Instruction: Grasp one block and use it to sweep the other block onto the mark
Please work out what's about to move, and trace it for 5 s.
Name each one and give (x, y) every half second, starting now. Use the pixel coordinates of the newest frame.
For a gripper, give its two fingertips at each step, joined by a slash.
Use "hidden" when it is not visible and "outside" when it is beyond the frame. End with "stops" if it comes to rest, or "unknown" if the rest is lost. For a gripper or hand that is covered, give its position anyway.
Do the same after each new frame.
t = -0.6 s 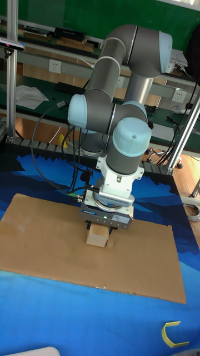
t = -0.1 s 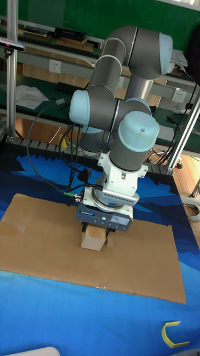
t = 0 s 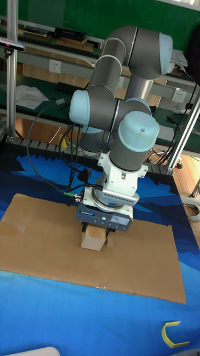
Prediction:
large wooden block: (93, 236) (104, 240) (115, 244) (126, 248) (124, 240) (121, 231) (119, 229) (116, 229) (114, 228) (109, 224) (103, 219)
robot gripper: (83, 232)/(106, 237) (94, 236)/(117, 241) (104, 240)/(129, 245) (115, 244)/(140, 249) (112, 236)/(137, 241) (110, 227)/(133, 232) (108, 225)/(131, 230) (106, 225)/(129, 230) (103, 224)/(126, 229) (99, 220)/(121, 225) (93, 216)/(114, 220)

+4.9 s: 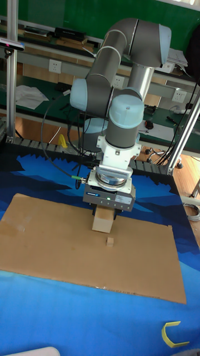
large wooden block: (103, 218) (101, 219) (100, 220) (96, 219) (81, 212) (77, 213) (71, 215) (70, 217) (71, 219) stops
robot gripper: (93, 216)/(115, 220) (91, 216)/(113, 220) (89, 217)/(111, 221) (85, 216)/(107, 220) (71, 209)/(92, 213) (67, 210)/(88, 214) (61, 212)/(82, 216) (57, 215)/(82, 218) (56, 217)/(85, 220) (59, 216)/(90, 220) (62, 215)/(94, 220)

